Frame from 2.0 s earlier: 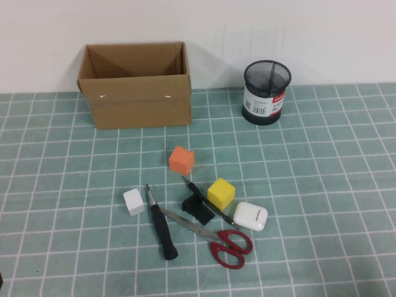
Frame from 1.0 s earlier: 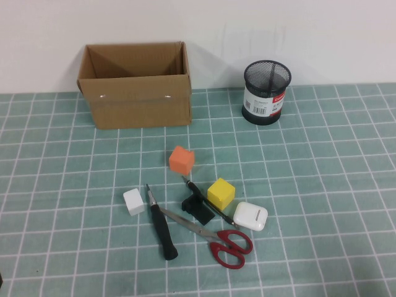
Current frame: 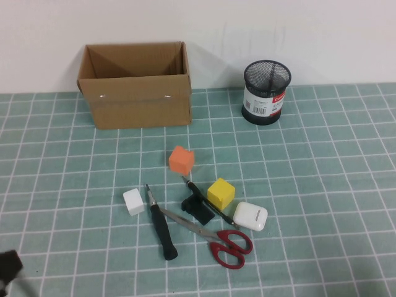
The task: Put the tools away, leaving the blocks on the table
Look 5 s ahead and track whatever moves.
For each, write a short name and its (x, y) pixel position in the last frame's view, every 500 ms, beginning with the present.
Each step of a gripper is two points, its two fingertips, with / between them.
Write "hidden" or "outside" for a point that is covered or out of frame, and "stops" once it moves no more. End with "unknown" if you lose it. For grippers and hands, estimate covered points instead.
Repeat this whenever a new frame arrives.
black-handled screwdriver: (161, 226) (161, 226) (161, 226) (161, 226) (161, 226) (162, 226) (157, 216) (186, 159) (240, 73) (274, 49) (271, 47)
robot's left gripper: (9, 258)/(9, 258) (60, 260)/(60, 260) (155, 246)/(155, 246) (159, 237)/(182, 240) (153, 228)/(177, 229) (157, 229)/(175, 230) (158, 227)/(168, 228) (167, 171)/(178, 176) (234, 87)/(245, 92) (276, 51)/(286, 55) (269, 49)/(278, 53)

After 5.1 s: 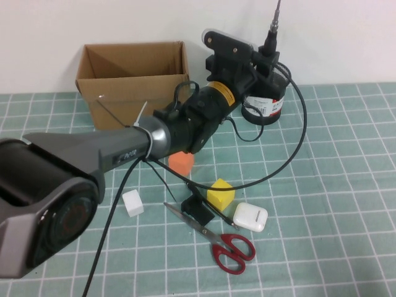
black-handled screwdriver: (269, 47) (263, 57) (263, 57) (270, 79) (273, 79) stops
robot's left gripper: (268, 53)/(277, 56) (262, 59)/(271, 61) (261, 61)/(270, 64) (254, 66)/(268, 71) (236, 117)/(252, 125) (172, 245)/(189, 254) (174, 258)/(192, 264) (200, 235)/(217, 238) (198, 233)/(227, 237) (189, 226)/(219, 226) (188, 226)/(217, 227)

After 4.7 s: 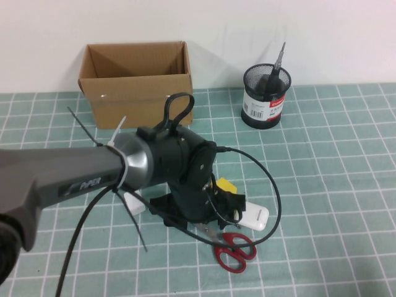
red-handled scissors: (218, 239) (209, 243) (197, 232) (179, 159) (160, 86) (141, 36) (136, 56) hidden hidden hidden hidden
robot's left gripper: (190, 224)/(220, 224) (192, 228)/(213, 230) (193, 232)/(201, 235) (175, 213)/(180, 216) (149, 112)/(152, 117) (140, 29)/(142, 34) (136, 46)/(138, 51) (124, 38)/(129, 54) (106, 37)/(110, 40) (59, 120)/(59, 120) (17, 168)/(17, 168)

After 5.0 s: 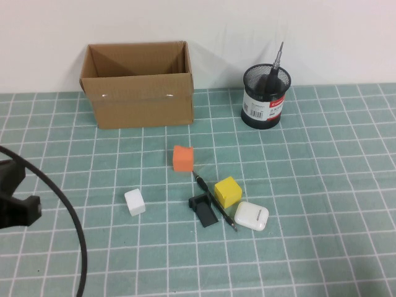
robot's left gripper: (17, 168)/(17, 168) outside outside outside stops
robot's right gripper: outside outside outside outside outside outside outside (385, 169)/(386, 169) (245, 160)/(253, 157) (183, 162)/(200, 153) (184, 162)/(200, 153)

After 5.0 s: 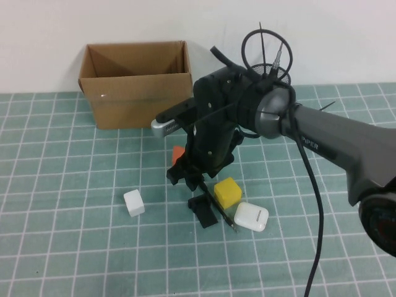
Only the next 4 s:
thin black precision screwdriver: (214, 200) (214, 200) (214, 170) (252, 70) (264, 50) (263, 72) (264, 82) stops
robot's right gripper: (184, 162)/(200, 153) (187, 168)/(199, 161) (196, 120)/(197, 120) outside outside (266, 3)/(288, 1) outside outside outside

